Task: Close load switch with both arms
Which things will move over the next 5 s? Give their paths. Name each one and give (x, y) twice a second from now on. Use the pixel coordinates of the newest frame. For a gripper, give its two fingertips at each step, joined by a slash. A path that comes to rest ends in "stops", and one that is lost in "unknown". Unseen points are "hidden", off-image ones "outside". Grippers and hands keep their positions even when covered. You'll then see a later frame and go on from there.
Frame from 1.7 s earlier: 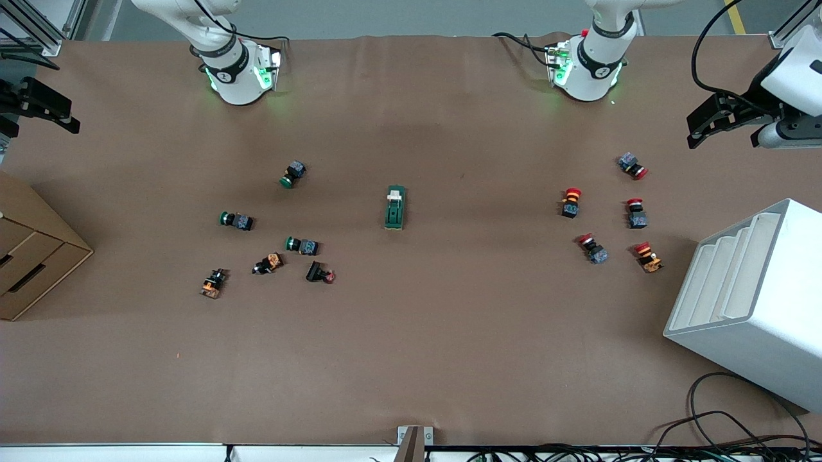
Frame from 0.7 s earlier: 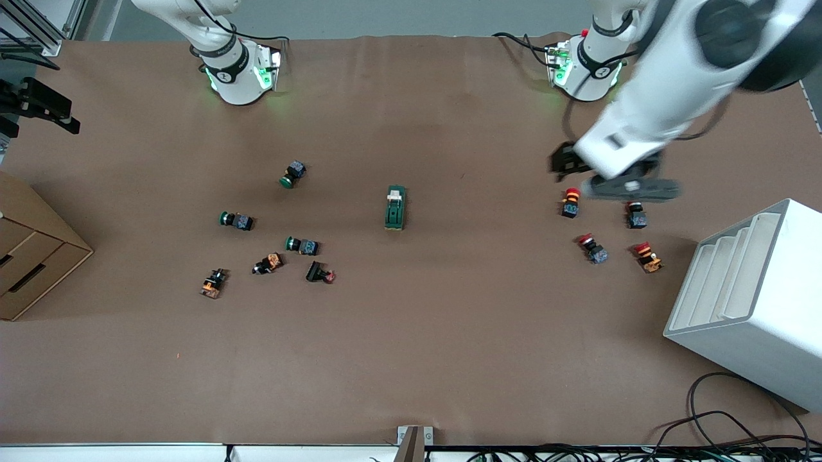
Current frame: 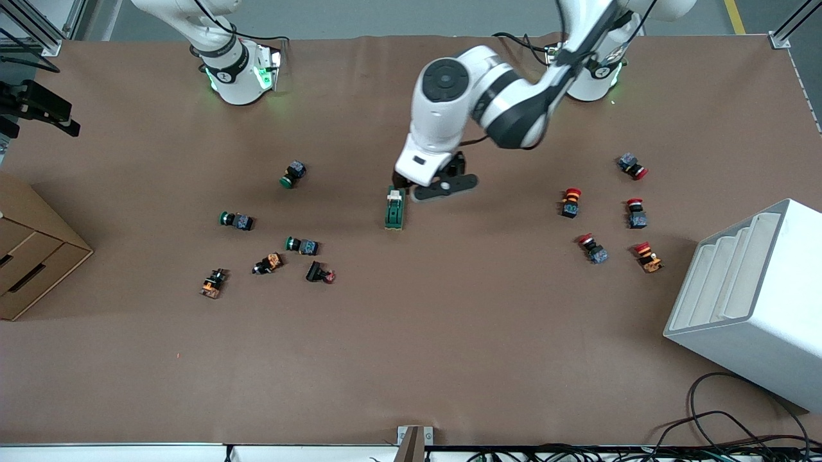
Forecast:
robot's left gripper: (407, 191)/(444, 182) (387, 190)/(421, 183) (376, 186)/(408, 184) (379, 191)/(408, 192) (382, 192)/(412, 192) (384, 191)/(414, 191) stops
robot's right gripper: (19, 133)/(76, 132) (22, 135)/(79, 132) (23, 134)/(79, 132) (31, 147)/(85, 145) (81, 213)/(128, 213) (184, 205)/(224, 224) (308, 198)/(332, 227) (376, 190)/(388, 219) (393, 190)/(404, 217) stops

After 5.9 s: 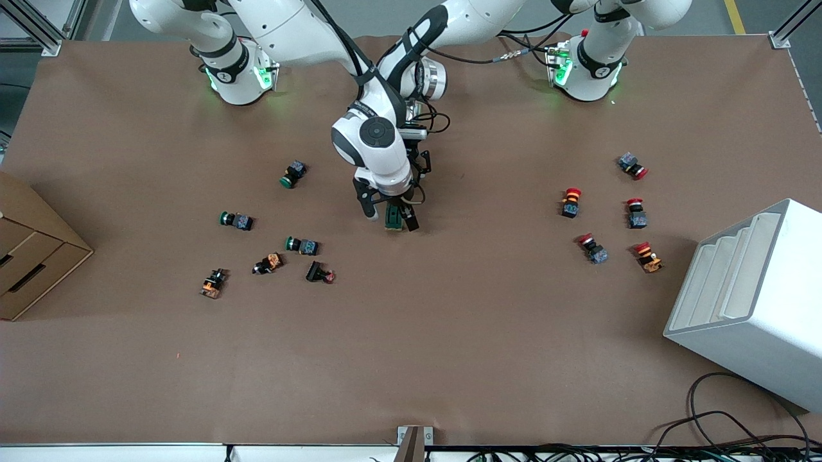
robot's left gripper: (387, 186)/(417, 188) (387, 186)/(417, 188) (387, 186)/(417, 188) (387, 186)/(417, 188) (387, 186)/(417, 188) (387, 186)/(417, 188) (387, 186)/(417, 188) (387, 186)/(417, 188) (387, 187)/(417, 188) (385, 187)/(415, 186) (371, 190)/(403, 186)
robot's right gripper: (402, 202)/(413, 227) (400, 207)/(411, 234) (396, 207)/(408, 235) (387, 215)/(400, 245) (389, 215)/(401, 244) (388, 222)/(401, 251) (387, 231)/(400, 260) (300, 254)/(327, 280) (148, 243)/(192, 249) (68, 224)/(115, 226) (73, 205)/(122, 206)

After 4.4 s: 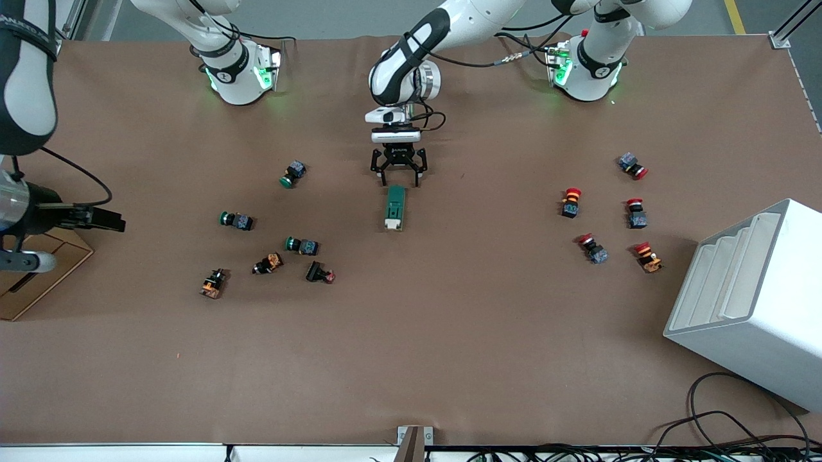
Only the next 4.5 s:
robot's left gripper: (386, 187)/(416, 186) (375, 189)/(406, 186) (368, 187)/(403, 181) (388, 183)/(430, 175) (454, 190)/(503, 185) (593, 196)/(648, 192) (695, 167)/(759, 164) (728, 138)/(789, 136) (717, 135)/(778, 134) (703, 133)/(764, 134)
robot's right gripper: (74, 225)/(121, 227) (68, 221)/(117, 222) (51, 168)/(103, 169) (40, 146)/(94, 147) (26, 134)/(83, 136) (30, 128)/(86, 129) stops

